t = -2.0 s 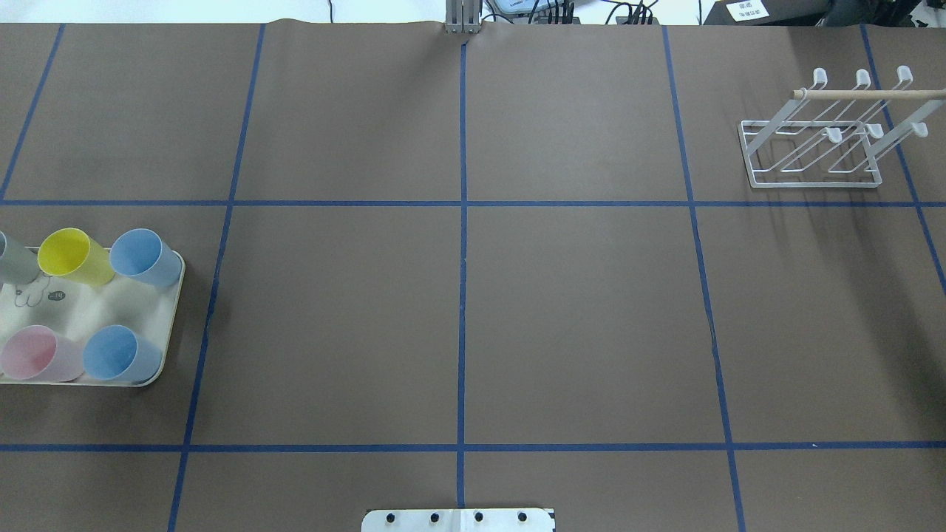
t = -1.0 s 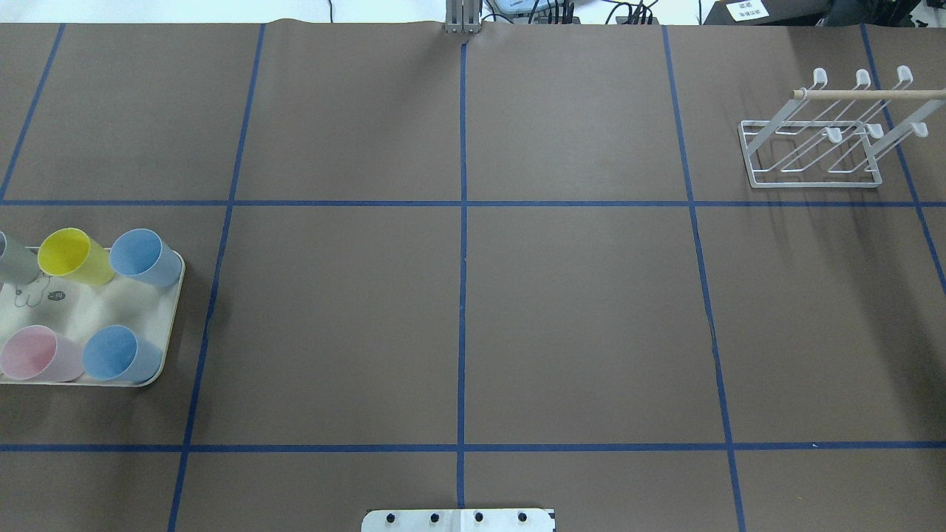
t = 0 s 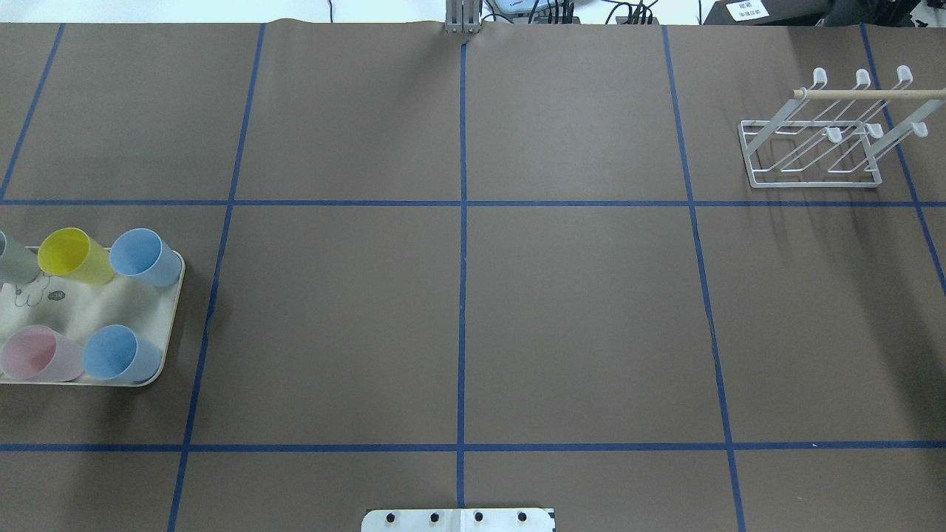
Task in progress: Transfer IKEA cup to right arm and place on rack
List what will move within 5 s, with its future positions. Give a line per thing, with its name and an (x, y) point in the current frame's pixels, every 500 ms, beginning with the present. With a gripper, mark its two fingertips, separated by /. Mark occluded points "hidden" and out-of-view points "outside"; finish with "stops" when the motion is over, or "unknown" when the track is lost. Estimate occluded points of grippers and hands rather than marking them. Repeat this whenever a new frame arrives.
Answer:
grey cup: (10, 259) (12, 260) (13, 262) (16, 262) hidden hidden (99, 111) (221, 86) (300, 63) (344, 36) (374, 43)
robot's left gripper: outside outside outside outside outside outside (78, 127)/(79, 126) (201, 107)/(202, 106) (285, 92)/(286, 90) (337, 69)/(338, 67) (388, 95)/(387, 92)
robot's right gripper: outside outside outside outside outside (907, 196)/outside (800, 177)/(842, 181) (691, 160)/(732, 175) (601, 141)/(634, 178) (562, 117)/(573, 177) (519, 86)/(513, 162)

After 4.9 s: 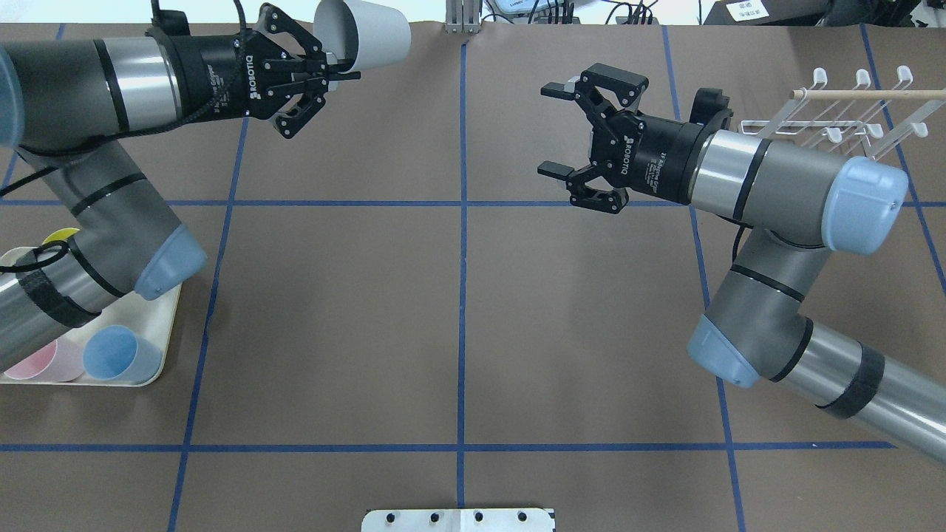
grey cup: (364, 34) (409, 78) (441, 129) (458, 150) (463, 156) (459, 171) (496, 183) (624, 166) (717, 170) (789, 166) (838, 135)
robot's left gripper: (376, 84)/(376, 82) (415, 135)/(415, 133) (439, 171)/(439, 169) (451, 190)/(451, 187) (455, 206)/(454, 188) (400, 182)/(388, 100) (308, 139)/(312, 76) (286, 123)/(302, 69) (276, 99)/(290, 42) (282, 91)/(297, 33) (282, 94)/(298, 36)
robot's right gripper: (529, 87)/(524, 161) (492, 95)/(488, 172) (477, 106)/(474, 182) (474, 109)/(471, 181) (468, 115)/(466, 168) (465, 129)/(469, 176) (491, 149)/(509, 180) (617, 135)/(647, 145) (717, 144)/(756, 139) (771, 150)/(814, 145) (835, 111)/(878, 109)

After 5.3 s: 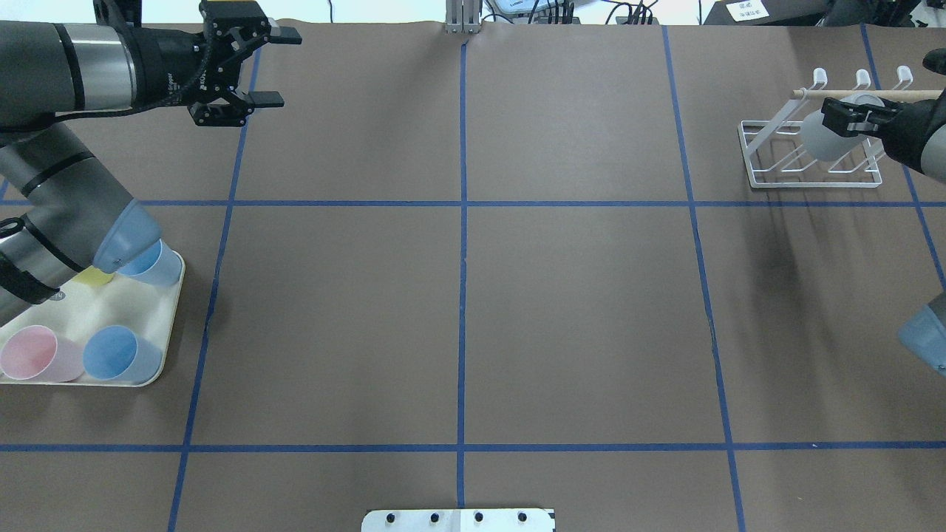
grey cup: (835, 130) (836, 135) (842, 147) (826, 153) stops
yellow cup: (75, 257) (75, 257) (75, 257) (75, 257) (75, 257) (75, 257) (75, 257) (71, 255) (57, 246) (43, 237) (129, 208)
robot's left gripper: (282, 96)/(298, 40) (282, 98)/(299, 43) (281, 98)/(299, 45) (235, 101)/(267, 72) (102, 100)/(149, 100) (11, 188)/(59, 195) outside/(38, 247) (14, 259)/(56, 263) (52, 268)/(67, 269) (28, 245)/(29, 244) (37, 189)/(39, 189)
robot's right gripper: (828, 104)/(870, 103) (828, 111)/(869, 110) (831, 123)/(873, 123) (823, 135)/(879, 134) (811, 143)/(864, 141) (798, 154)/(847, 151) (784, 151)/(832, 148) (781, 150)/(829, 146) (782, 151)/(830, 147) (765, 139)/(811, 140) (690, 119)/(727, 139)

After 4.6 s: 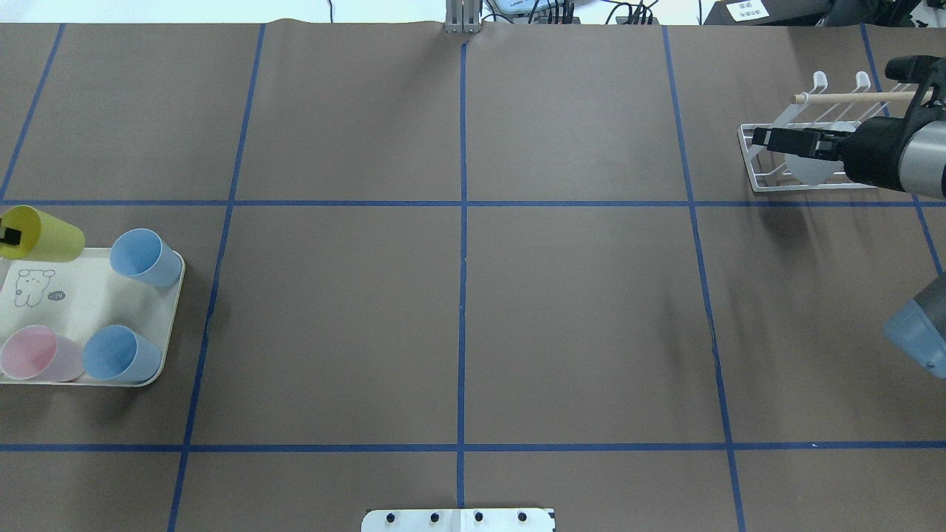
yellow cup: (40, 235) (154, 201) (267, 166) (373, 145) (441, 172) (470, 171) (504, 160) (526, 155) (538, 146) (536, 141) (572, 110)
robot's left gripper: (18, 235)/(19, 235) (59, 172)/(60, 172) (220, 144)/(221, 143) (366, 176)/(366, 174) (427, 206)/(427, 204) (454, 204)/(454, 202) (491, 197)/(491, 195) (512, 193)/(512, 191) (525, 182)/(525, 180) (523, 186)/(521, 162) (479, 177)/(477, 101)
robot's right gripper: (753, 135)/(798, 139) (674, 114)/(709, 139) (632, 88)/(657, 134) (613, 54)/(623, 122) (584, 45)/(583, 127) (558, 68)/(556, 152) (548, 79)/(547, 163) (546, 82)/(546, 166) (545, 83)/(544, 167) (538, 93)/(538, 155) (572, 63)/(576, 117)

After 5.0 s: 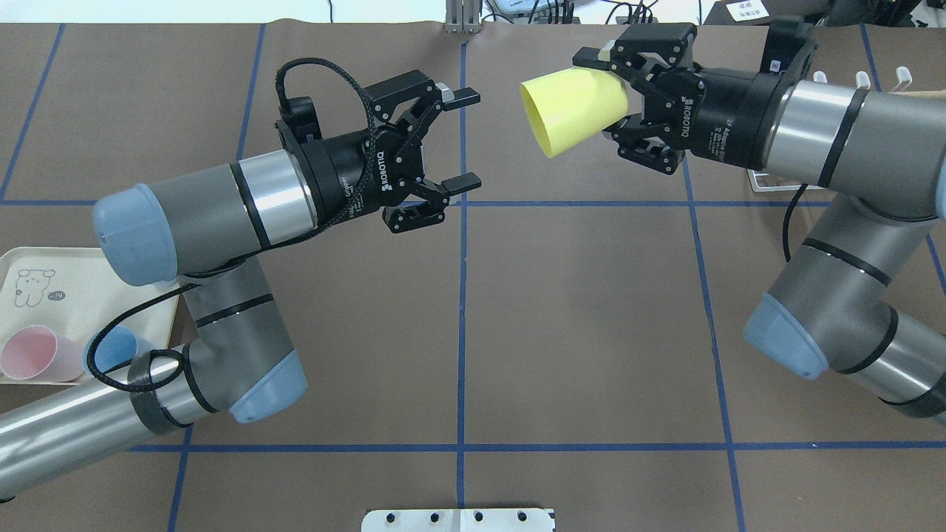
yellow cup: (575, 108) (662, 56) (801, 77) (916, 104) (913, 116) (908, 125) (901, 131) (893, 137) (885, 142) (876, 147) (867, 152)
robot's left gripper: (476, 176)/(475, 101) (397, 147)/(430, 98) (297, 132)/(346, 110) (170, 107)/(228, 102) (127, 105)/(188, 104) (120, 108)/(181, 107) (120, 108)/(181, 107) (120, 108)/(180, 108) (94, 111)/(155, 115) (58, 160)/(119, 164) (60, 215)/(118, 216)
robot's right gripper: (577, 59)/(582, 113) outside/(733, 37) (847, 37)/(879, 54) (922, 72)/outside (920, 84)/outside (902, 101)/(943, 110) (887, 111)/(927, 119) (885, 114)/(925, 121) (871, 110)/(926, 120) (858, 109)/(912, 118) (833, 130)/(882, 137)

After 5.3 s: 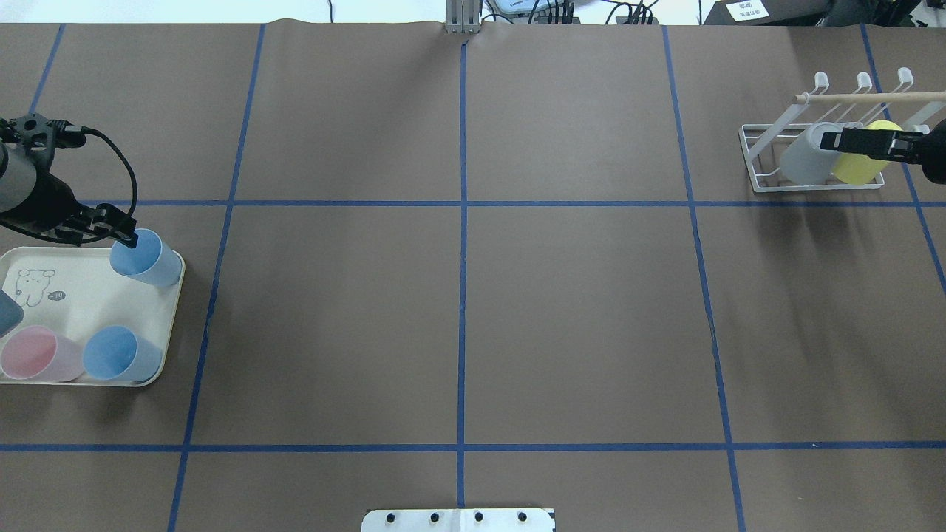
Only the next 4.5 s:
light blue cup: (145, 259) (145, 257) (144, 244) (193, 158) (298, 108) (368, 93) (404, 96) (440, 98) (467, 130) (489, 170)
robot's left gripper: (81, 238)/(133, 240) (102, 258)/(135, 260) (121, 248)/(122, 248) (157, 163)/(159, 162) (292, 130)/(293, 129) (357, 114)/(357, 112) (404, 123)/(404, 121) (436, 132)/(436, 129) (457, 173)/(458, 171) (474, 208)/(475, 205)
robot's right gripper: (824, 140)/(871, 147) (820, 146)/(867, 153) (795, 142)/(838, 155) (695, 131)/(729, 163) (628, 105)/(650, 161) (605, 97)/(616, 168) (590, 81)/(587, 162) (554, 82)/(543, 169) (527, 99)/(521, 186) (518, 109)/(512, 195)

